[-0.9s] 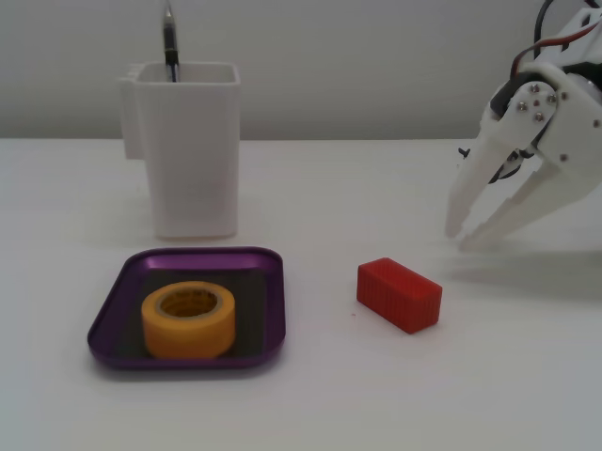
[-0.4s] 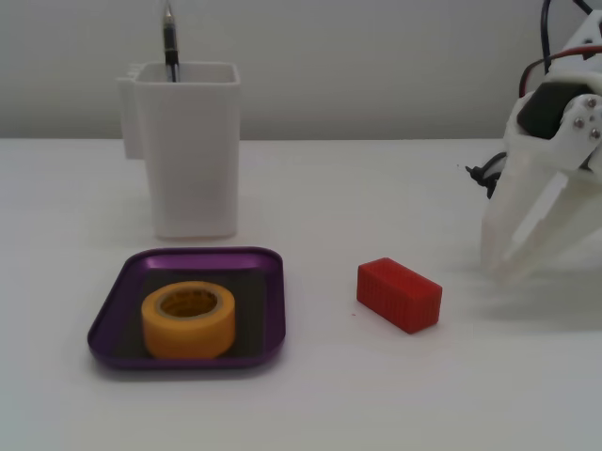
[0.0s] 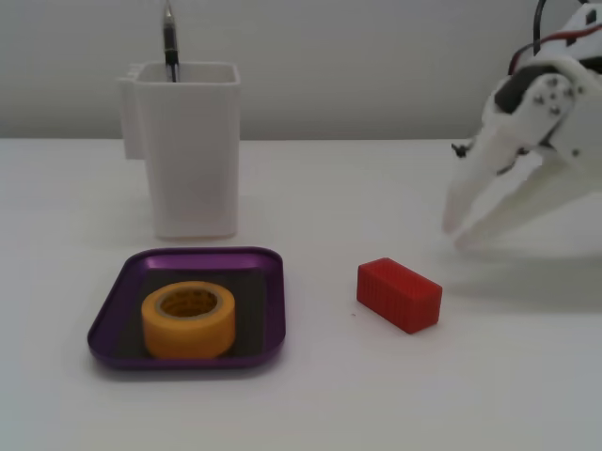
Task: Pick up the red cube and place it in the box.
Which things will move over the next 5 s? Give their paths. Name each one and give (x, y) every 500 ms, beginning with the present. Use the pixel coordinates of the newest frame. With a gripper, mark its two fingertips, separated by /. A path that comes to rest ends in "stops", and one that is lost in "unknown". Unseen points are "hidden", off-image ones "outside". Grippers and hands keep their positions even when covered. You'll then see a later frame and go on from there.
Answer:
red block: (399, 295) (399, 295) (399, 295) (399, 295) (401, 295) (385, 243) (304, 110) (247, 143) (243, 234) (244, 270) (239, 280)
white robot gripper: (449, 230)/(458, 245) (449, 158)/(477, 173) (396, 222)/(449, 216) (369, 271)/(433, 254) (373, 301)/(431, 279) (360, 262)/(416, 240) (272, 118)/(333, 114) (215, 151)/(272, 160) (213, 245)/(268, 255) (214, 265)/(270, 274) (177, 107)/(233, 114)

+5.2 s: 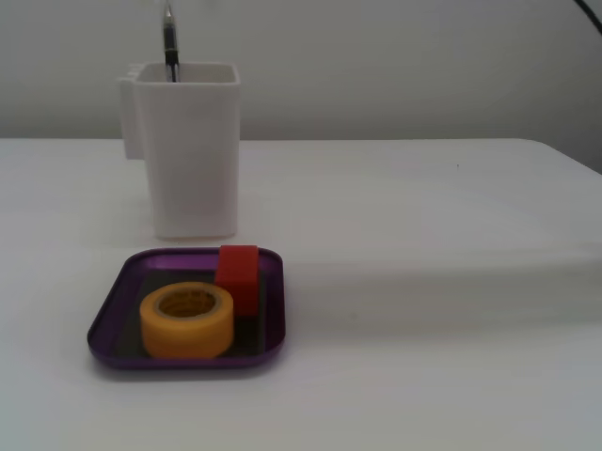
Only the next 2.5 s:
white robot gripper: (154, 1)/(211, 8) outside (403, 93)/(460, 124) (415, 155)/(460, 185) (438, 223)/(466, 244) (453, 242)/(469, 256)

